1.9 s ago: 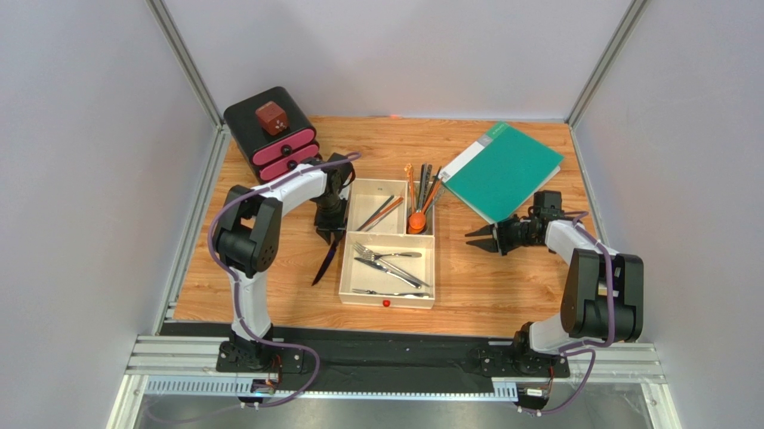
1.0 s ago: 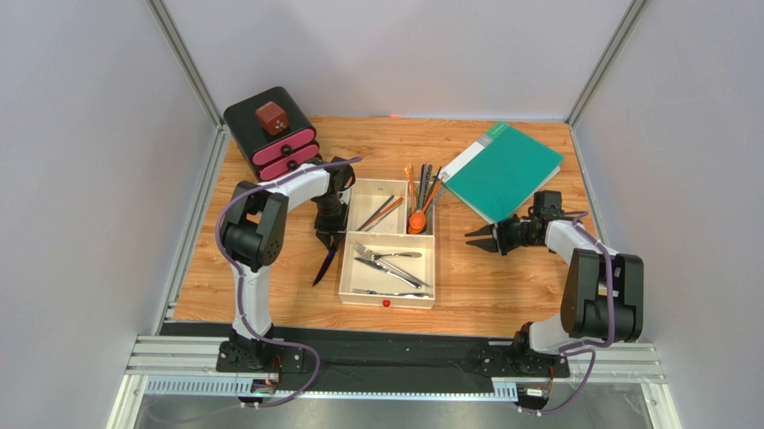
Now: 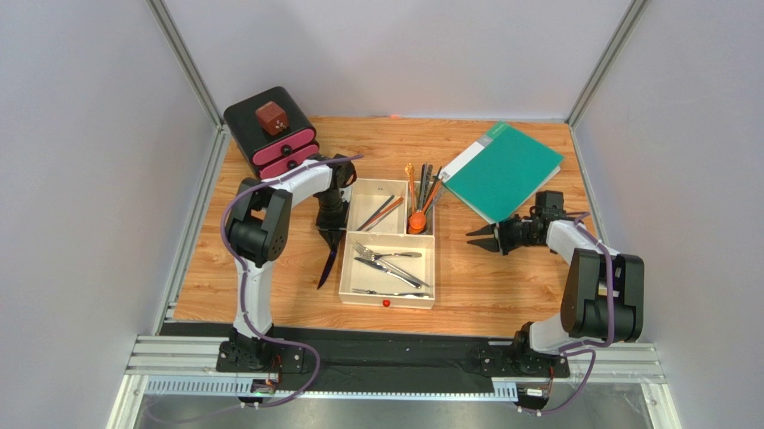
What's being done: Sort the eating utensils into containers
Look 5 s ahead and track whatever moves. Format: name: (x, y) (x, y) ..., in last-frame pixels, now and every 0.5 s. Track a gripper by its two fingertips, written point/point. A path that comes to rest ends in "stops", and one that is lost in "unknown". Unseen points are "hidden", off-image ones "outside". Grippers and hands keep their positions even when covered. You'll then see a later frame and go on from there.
dark purple knife: (333, 254) (337, 259) (339, 261) (337, 264) (338, 267) stops
cream divided utensil tray: (388, 243) (388, 243) (388, 243) (388, 243) (388, 243) (388, 243) (394, 244) (408, 246) (414, 247) stops
robot's left gripper: (336, 247)/(337, 247) (333, 252)/(334, 252) (332, 250)/(337, 250) (335, 254)/(340, 254) (338, 257)/(338, 257) (334, 260)/(334, 260) (343, 252)/(343, 252) (363, 258)/(363, 258) (338, 255)/(341, 255) (317, 274)/(319, 274) (292, 277)/(296, 276)
robot's right gripper: (467, 234)/(468, 240) (467, 234)/(468, 240) (467, 234)/(468, 240) (468, 229)/(469, 235) (467, 223)/(469, 228) (450, 202)/(452, 206) (434, 204)/(436, 207) (429, 208)/(432, 212) (386, 221)/(394, 226) (358, 252)/(367, 254) (347, 270)/(358, 269)

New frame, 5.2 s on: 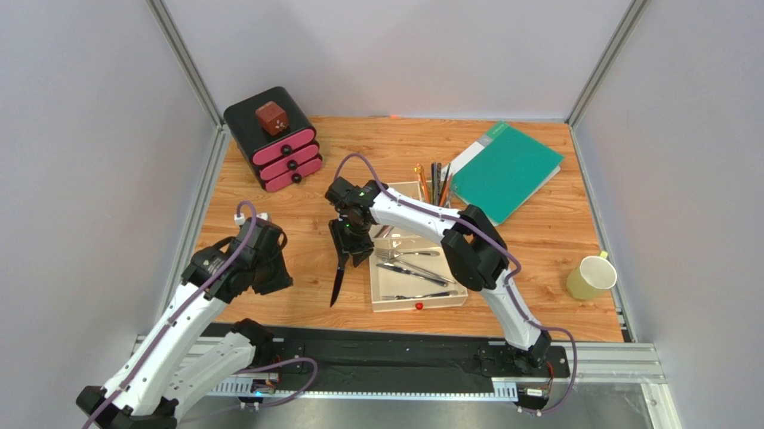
dark purple knife: (340, 269) (328, 267) (328, 266) (328, 266) (332, 266) (335, 271) (339, 281) (342, 291) stops
robot's right gripper: (342, 267)/(354, 265) (333, 253)/(345, 251) (334, 249)/(346, 249) (329, 248)/(341, 249) (336, 250)/(342, 250) (339, 255)/(339, 255) (340, 266)/(347, 267) (345, 285)/(345, 285) (340, 286)/(340, 286) (337, 283)/(337, 283) (337, 280)/(337, 280)

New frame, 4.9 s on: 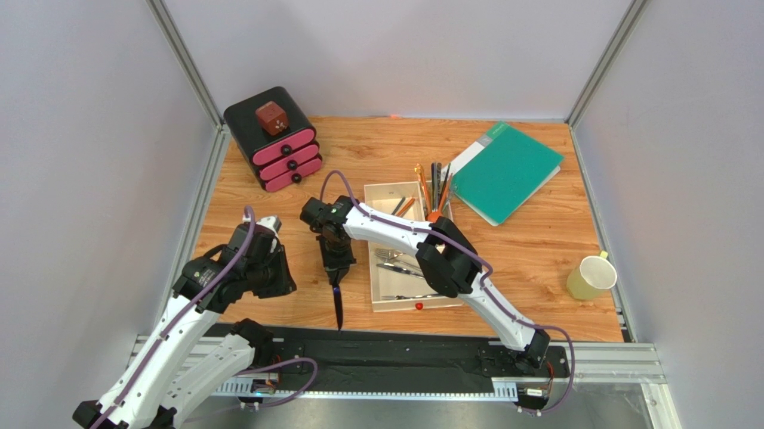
robot's right gripper: (337, 281)/(337, 281) (337, 278)/(337, 278) (336, 273)/(336, 273) (332, 268)/(335, 268) (341, 276)/(348, 275) (335, 277)/(340, 277) (331, 279)/(331, 279) (341, 276)/(341, 276) (339, 281)/(347, 280) (320, 273)/(330, 273) (328, 285)/(339, 285)

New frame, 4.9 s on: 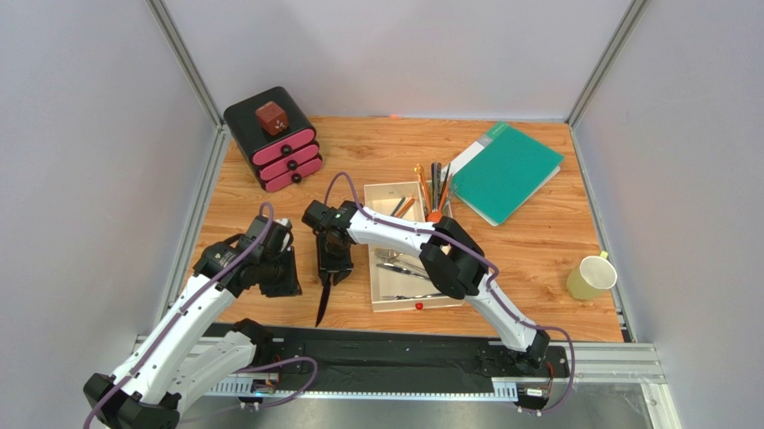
robot's left gripper: (296, 292)/(300, 291) (297, 292)/(300, 291) (296, 291)/(299, 290) (296, 291)/(299, 291) (280, 272)/(289, 271) (293, 254)/(300, 256) (290, 260)/(299, 262) (287, 260)/(295, 262) (282, 255)/(289, 256) stops
robot's right gripper: (325, 283)/(335, 283) (333, 286)/(333, 286) (340, 288)/(340, 288) (347, 283)/(347, 283) (330, 272)/(338, 275) (315, 264)/(324, 268) (321, 274)/(333, 279) (321, 270)/(332, 275) (322, 271)/(332, 275) (334, 280)/(334, 280) (341, 274)/(341, 275)

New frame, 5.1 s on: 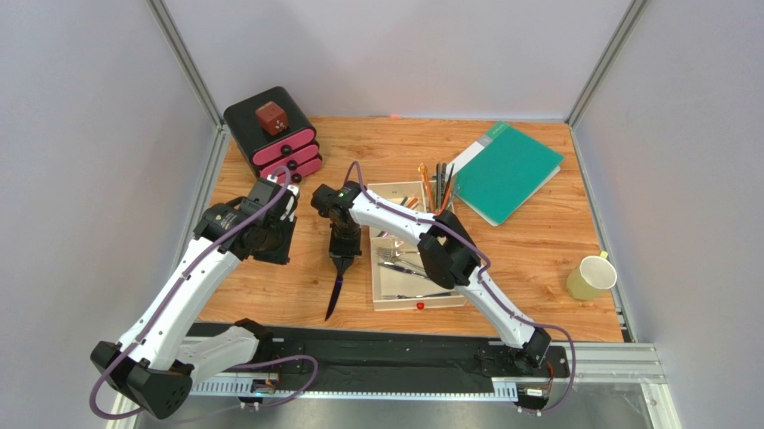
dark purple knife: (338, 284) (339, 284) (336, 284) (331, 286) (327, 288) (327, 290) (326, 289) (325, 286) stops
robot's left gripper: (278, 257)/(285, 258) (279, 257)/(287, 259) (282, 257)/(289, 259) (283, 257)/(290, 258) (283, 257)/(290, 258) (283, 257)/(290, 258) (283, 257)/(291, 258) (284, 257)/(291, 259) (286, 258)/(292, 259) (292, 261)/(301, 263) (305, 267)/(312, 269)
robot's right gripper: (343, 272)/(343, 272) (344, 270)/(348, 270) (337, 271)/(345, 272) (332, 272)/(341, 274) (334, 281)/(334, 281) (331, 283)/(337, 284) (330, 282)/(337, 284) (329, 278)/(336, 280) (326, 276)/(333, 278) (329, 271)/(337, 273) (339, 254)/(347, 256)

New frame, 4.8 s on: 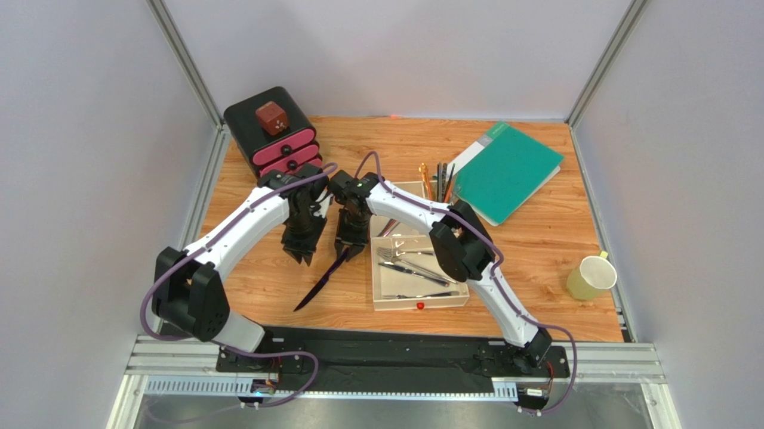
dark purple knife: (321, 282) (321, 282) (320, 291) (321, 291) (321, 291) (321, 291) (321, 291) (321, 292) (316, 285) (309, 264) (309, 259)
robot's left gripper: (302, 262)/(309, 264) (305, 273)/(311, 274) (296, 274)/(301, 274) (298, 289)/(304, 289) (318, 292)/(324, 292) (323, 296)/(328, 295) (318, 300)/(323, 300) (319, 300)/(323, 300) (319, 291)/(323, 291) (310, 263)/(313, 263) (303, 264)/(307, 262)
robot's right gripper: (339, 258)/(347, 259) (339, 257)/(347, 258) (342, 267)/(346, 268) (321, 247)/(325, 249) (326, 202)/(330, 205) (364, 163)/(368, 167) (375, 158)/(378, 162) (381, 159)/(383, 164) (393, 153)/(395, 157) (393, 157)/(396, 161) (392, 179)/(396, 183)

